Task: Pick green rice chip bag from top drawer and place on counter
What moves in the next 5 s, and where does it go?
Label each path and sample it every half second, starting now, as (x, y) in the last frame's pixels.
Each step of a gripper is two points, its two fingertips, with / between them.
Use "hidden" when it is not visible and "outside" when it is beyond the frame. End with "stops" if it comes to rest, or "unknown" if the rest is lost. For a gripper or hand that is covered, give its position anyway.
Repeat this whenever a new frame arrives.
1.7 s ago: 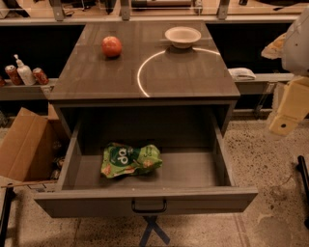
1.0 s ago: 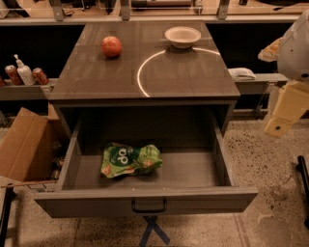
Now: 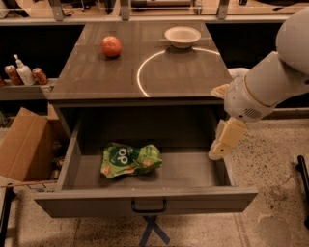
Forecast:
robot gripper: (212, 157)/(211, 93) (207, 161)/(205, 102) (202, 165)/(199, 111) (187, 169)/(187, 122) (178, 165)/(180, 122) (174, 165)/(176, 122) (165, 165)/(167, 121) (154, 164)/(156, 119) (148, 168)/(150, 123) (144, 174)/(145, 128) (141, 174)/(142, 137)

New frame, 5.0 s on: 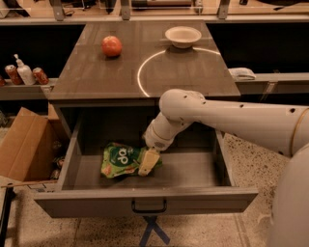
green rice chip bag: (130, 160) (130, 160) (132, 162) (136, 162) (140, 159) (142, 154) (141, 137) (143, 116) (147, 95) (152, 74) (164, 56)
robot gripper: (141, 174)/(142, 137) (139, 168)/(139, 144) (140, 162)/(139, 146) (143, 158)/(142, 145) (149, 153)/(148, 142) (153, 147)/(151, 136) (153, 129)/(151, 117) (154, 107)/(152, 95) (159, 85)/(158, 74) (164, 64)/(163, 53) (174, 45)/(173, 36)

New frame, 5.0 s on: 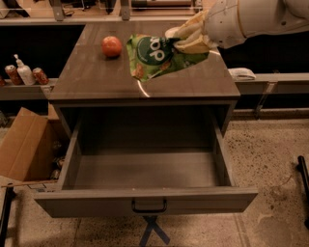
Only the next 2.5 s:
green rice chip bag: (164, 56) (169, 52) (173, 52) (173, 55) (176, 61) (179, 66)
robot gripper: (174, 45)/(173, 36) (178, 42)/(177, 34) (181, 42)/(181, 34) (180, 44)/(181, 37) (178, 53)/(183, 27) (178, 62)/(187, 16)

